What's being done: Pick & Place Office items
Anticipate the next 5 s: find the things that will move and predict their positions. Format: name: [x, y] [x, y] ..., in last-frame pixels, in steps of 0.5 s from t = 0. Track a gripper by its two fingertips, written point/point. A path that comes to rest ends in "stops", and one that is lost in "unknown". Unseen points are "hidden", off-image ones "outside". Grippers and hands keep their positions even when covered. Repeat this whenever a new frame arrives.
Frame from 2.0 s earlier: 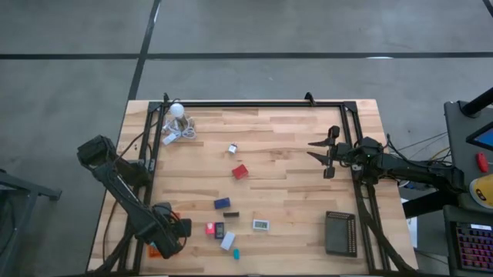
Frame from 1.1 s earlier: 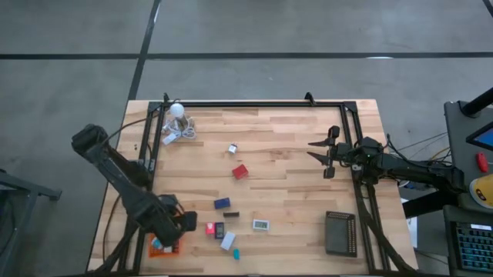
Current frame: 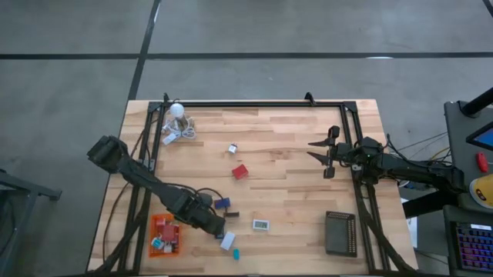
small pink block: hidden [210, 229] [207, 229] [206, 229] [206, 228] [199, 227] hidden hidden hidden hidden hidden
robot's left gripper: [200, 223]/[213, 229] [201, 224]/[215, 229] [202, 225]/[213, 229] [204, 226]/[211, 228] [203, 226]/[210, 228] [199, 223]/[206, 226] [184, 223]/[192, 225] [168, 227]/[177, 228] [161, 224]/[170, 224] [157, 222]/[166, 222] [156, 224]/[165, 224]

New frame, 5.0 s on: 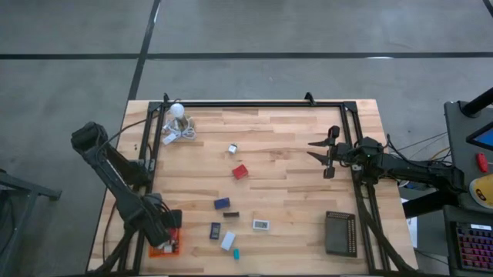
robot's left gripper: [156, 224]/[165, 224] [158, 225]/[167, 225] [158, 225]/[169, 225] [158, 226]/[169, 225] [154, 226]/[166, 226] [163, 215]/[175, 215] [183, 193]/[193, 196] [195, 187]/[204, 191] [214, 178]/[222, 186] [231, 168]/[237, 177] [236, 164]/[240, 173]

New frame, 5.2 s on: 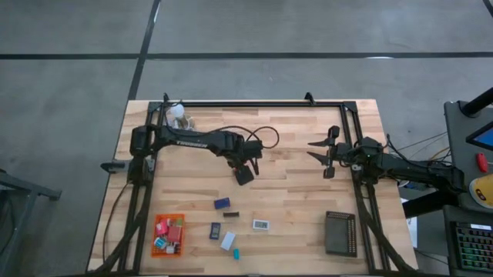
robot's left gripper: [238, 161]/[243, 171] [234, 161]/[240, 173] [236, 164]/[241, 175] [233, 166]/[240, 177] [235, 168]/[239, 177] [235, 169]/[240, 178] [226, 171]/[232, 179] [219, 176]/[227, 183] [210, 193]/[219, 201] [191, 213]/[201, 219] [176, 227]/[187, 233]

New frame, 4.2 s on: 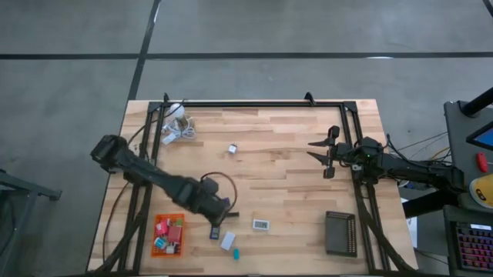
robot's left gripper: [203, 202]/[213, 209] [184, 219]/[195, 225] [172, 230]/[183, 235] [166, 231]/[178, 233] [165, 230]/[176, 233] [165, 231]/[177, 234] [163, 232]/[178, 235] [163, 232]/[178, 236] [164, 228]/[179, 232] [174, 220]/[188, 226] [174, 219]/[188, 225]

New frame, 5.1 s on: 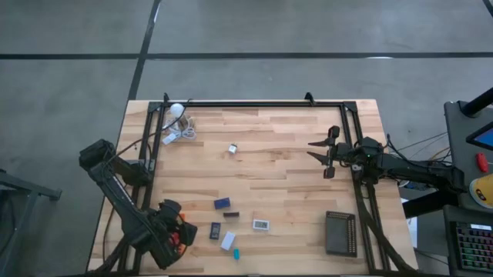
robot's left gripper: [174, 219]/[188, 225] [178, 212]/[192, 219] [191, 200]/[205, 208] [204, 190]/[217, 198] [212, 179]/[225, 187] [217, 164]/[230, 171] [221, 150]/[233, 157] [223, 144]/[236, 150] [227, 143]/[238, 148] [228, 145]/[239, 150] [229, 147]/[238, 150]

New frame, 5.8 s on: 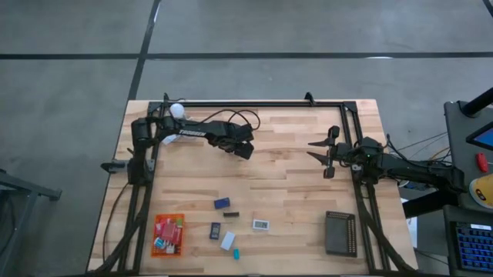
robot's left gripper: [231, 148]/[237, 150] [230, 148]/[236, 150] [224, 147]/[231, 149] [219, 151]/[226, 153] [212, 158]/[219, 160] [205, 173]/[212, 175] [199, 194]/[207, 196] [189, 214]/[195, 218] [183, 237]/[188, 243] [178, 252]/[181, 259] [171, 249]/[174, 258]

